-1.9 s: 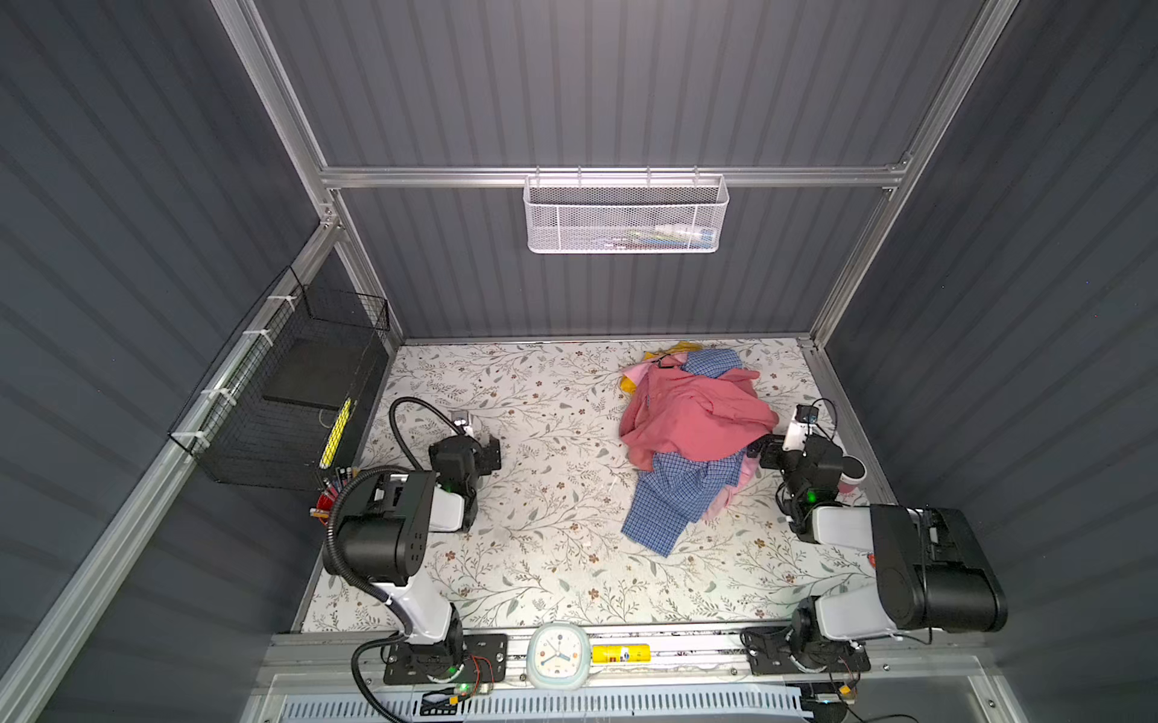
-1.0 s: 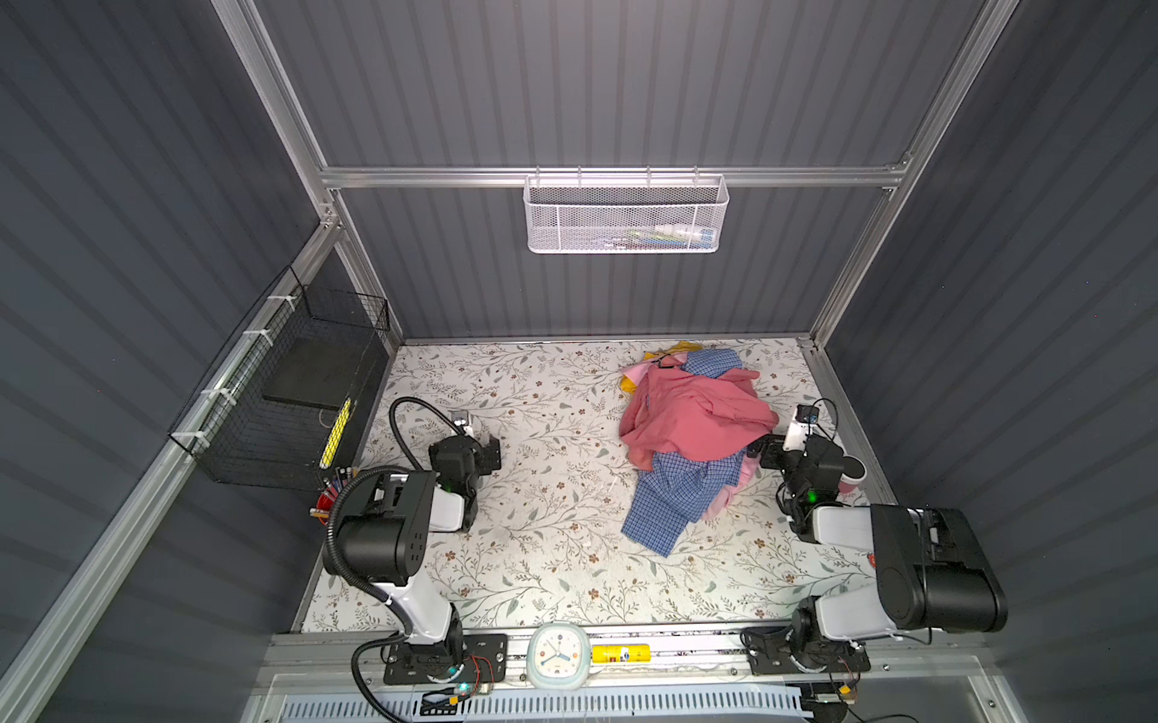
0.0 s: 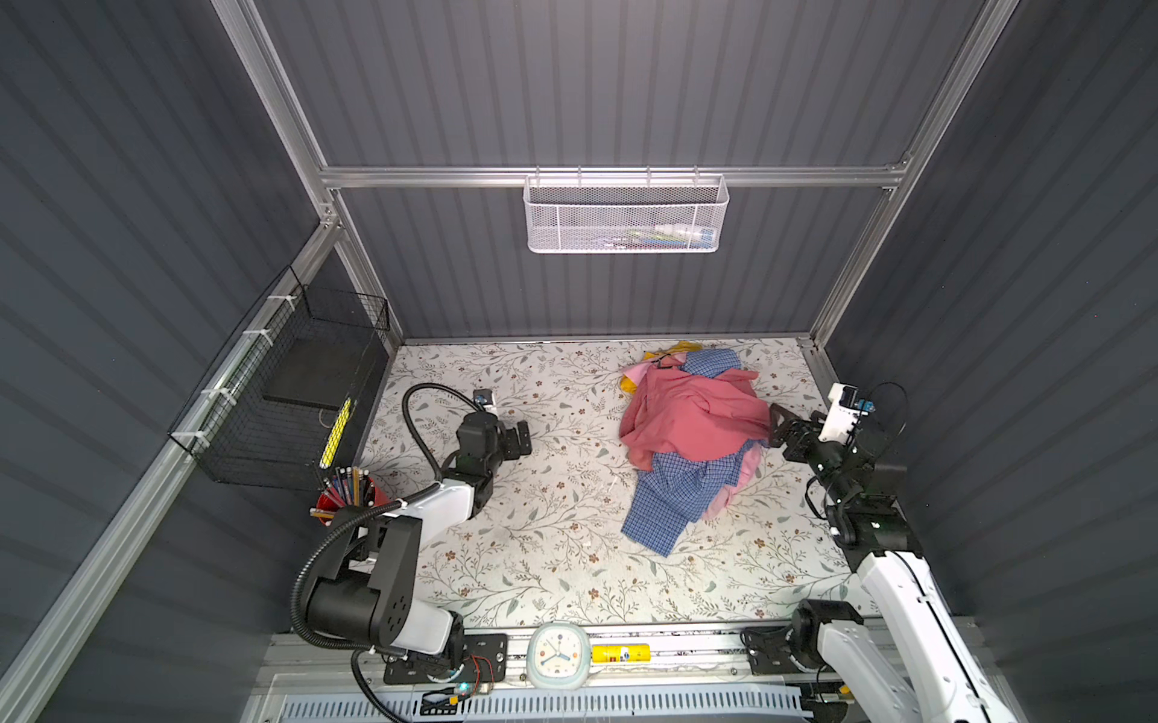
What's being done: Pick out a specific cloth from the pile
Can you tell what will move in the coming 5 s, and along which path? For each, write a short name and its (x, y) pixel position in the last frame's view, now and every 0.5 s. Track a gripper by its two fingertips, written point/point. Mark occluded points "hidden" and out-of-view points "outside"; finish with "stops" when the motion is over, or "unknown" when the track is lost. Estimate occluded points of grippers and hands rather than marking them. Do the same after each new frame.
rose-red cloth: (695, 414) (695, 414) (695, 414) (695, 414) (698, 411) (698, 409) (699, 406) (702, 403) (709, 399) (722, 400) (735, 408)
blue checked cloth: (682, 479) (682, 479) (682, 479) (682, 479) (682, 479) (682, 479) (682, 479) (681, 478) (677, 472) (691, 461) (704, 465)
robot's right gripper: (772, 406)/(811, 413) (691, 424)/(729, 407) (662, 455)/(685, 423) (649, 465)/(665, 430) (625, 480)/(631, 450) (625, 482)/(630, 461) (634, 473)/(640, 454) (636, 460)/(637, 458) (637, 427)/(638, 425) (660, 406)/(662, 404) (702, 410)/(704, 409)

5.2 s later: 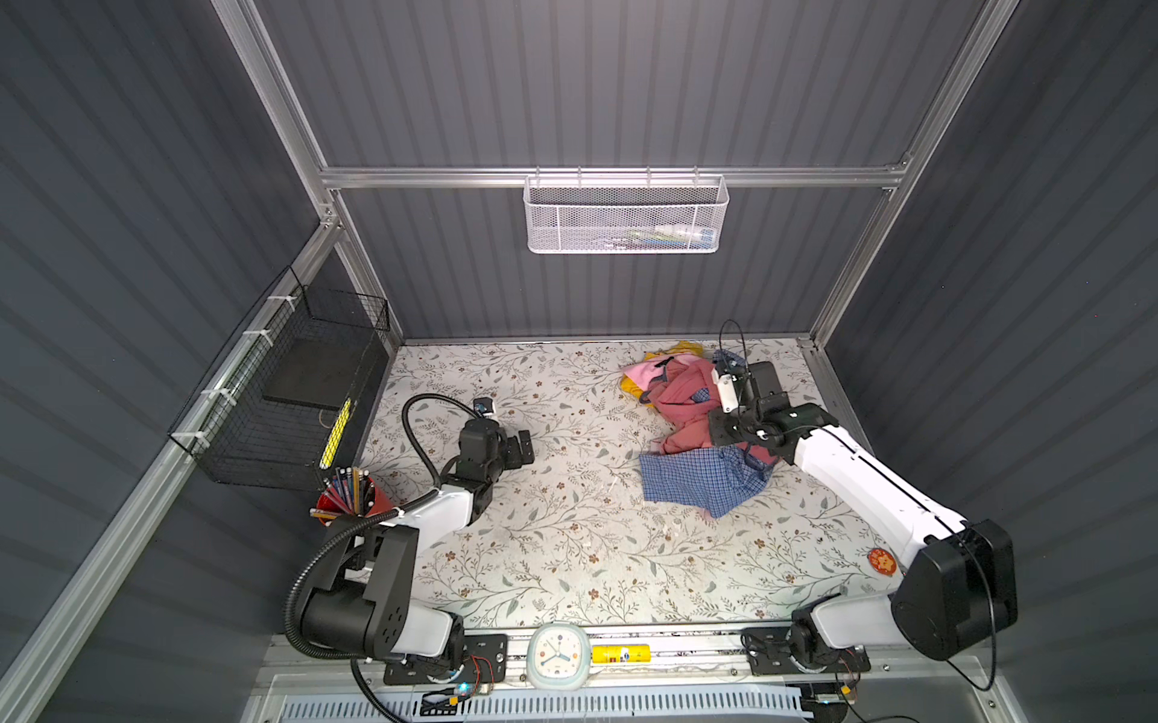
brick-red cloth with grey trim: (689, 403) (695, 407) (697, 409) (697, 411) (697, 412) (698, 414) (698, 414) (696, 413) (690, 410) (676, 409) (660, 400)
pale pink striped cloth: (700, 474) hidden hidden hidden hidden hidden (686, 468) (686, 468) (683, 464) (680, 459) (678, 455)
robot's left gripper: (487, 439)/(528, 434) (488, 439)/(529, 433) (561, 427)/(599, 436) (649, 438)/(676, 453) (666, 434)/(686, 444) (689, 443)/(691, 443) (687, 432)/(688, 432) (677, 418)/(678, 418) (662, 398)/(664, 399) (635, 375)/(637, 376) (592, 353)/(593, 354)
robot's right gripper: (715, 420)/(718, 420) (733, 432)/(735, 432) stops

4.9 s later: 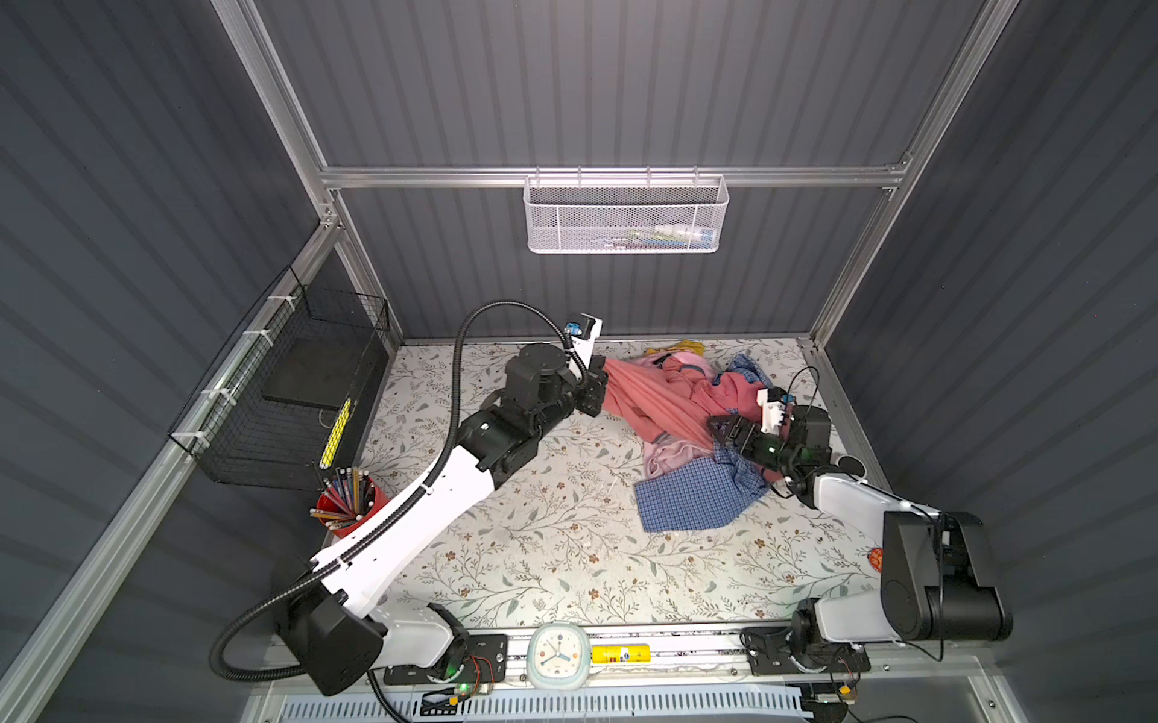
brick-red cloth with grey trim: (662, 401) (642, 394) (587, 403) (542, 423) (535, 419) (526, 428) (539, 432) stops
robot's left gripper: (600, 358)/(601, 359) (578, 341)/(580, 341) (541, 308)/(542, 308) (513, 298)/(515, 298) (459, 295)/(461, 296) (494, 311)/(495, 312) (554, 359)/(555, 359) (568, 412)/(569, 412) (581, 431)/(582, 431) (546, 442)/(580, 438) (529, 426)/(571, 426)

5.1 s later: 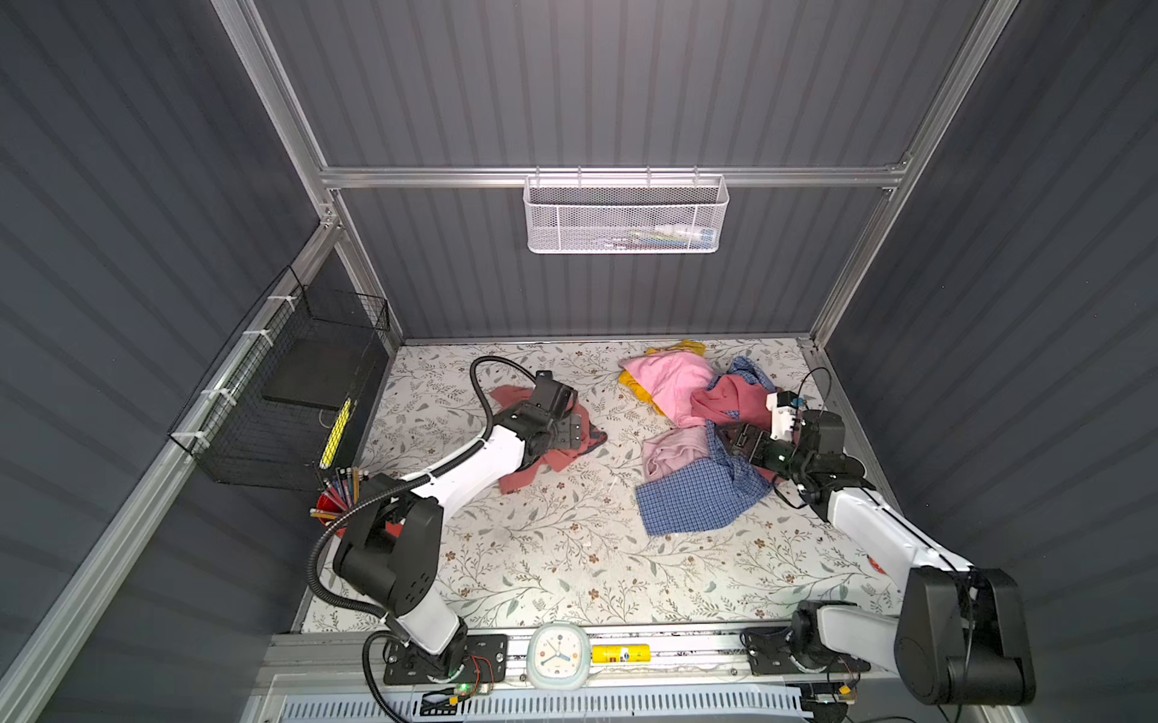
brick-red cloth with grey trim: (541, 434) (542, 434) (543, 434) (539, 428) (527, 423) (516, 418) (507, 411) (508, 408) stops
robot's left gripper: (529, 428)/(572, 429) (516, 436)/(559, 433) (525, 442)/(558, 443) (532, 437)/(534, 437) (518, 433)/(522, 434) (504, 422)/(507, 422) (496, 415)/(500, 416) (486, 409)/(509, 414) (468, 397)/(510, 402) (457, 416)/(501, 414) (455, 430)/(501, 427)
robot's right gripper: (717, 430)/(747, 440) (719, 431)/(751, 441) (721, 431)/(753, 441) (723, 425)/(756, 435) (727, 420)/(761, 427) (726, 421)/(760, 427) (725, 421)/(760, 427) (725, 422)/(761, 427) (732, 420)/(771, 424) (748, 433)/(793, 437) (759, 447)/(807, 451)

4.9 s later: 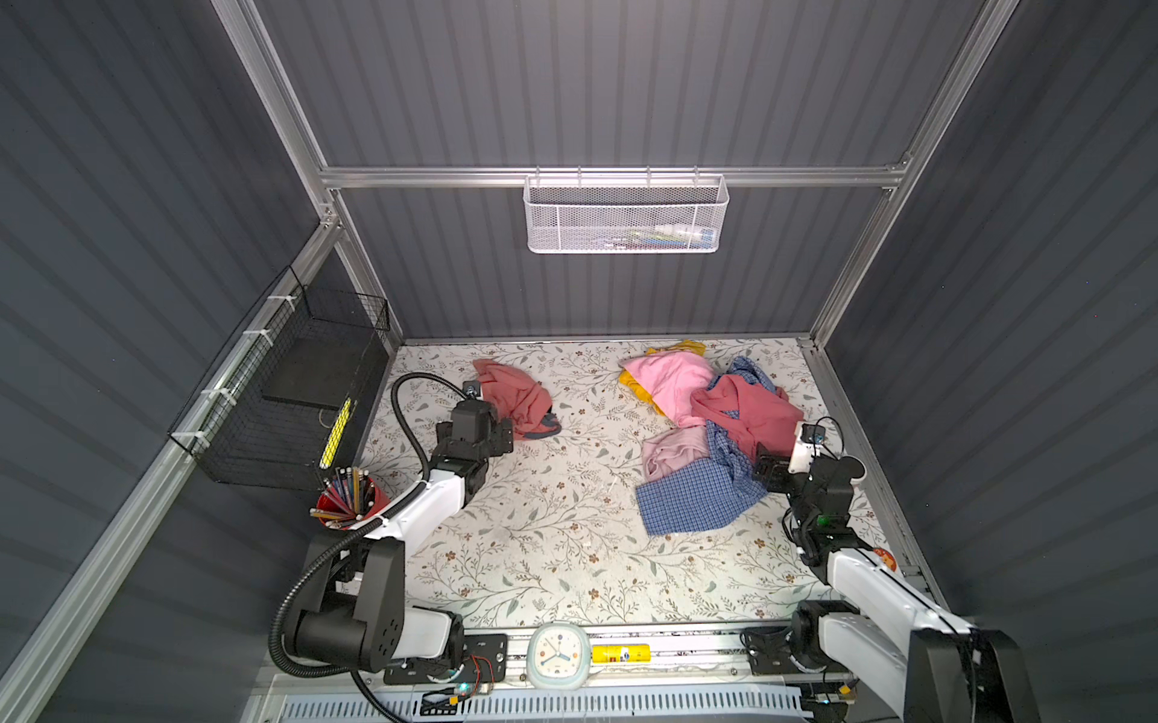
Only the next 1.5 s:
robot's left gripper: (455, 426)/(501, 424) (442, 443)/(488, 436) (433, 448)/(479, 440) (442, 439)/(486, 434)
robot's right gripper: (759, 445)/(807, 449) (751, 436)/(797, 440) (752, 423)/(798, 427) (752, 423)/(798, 427)

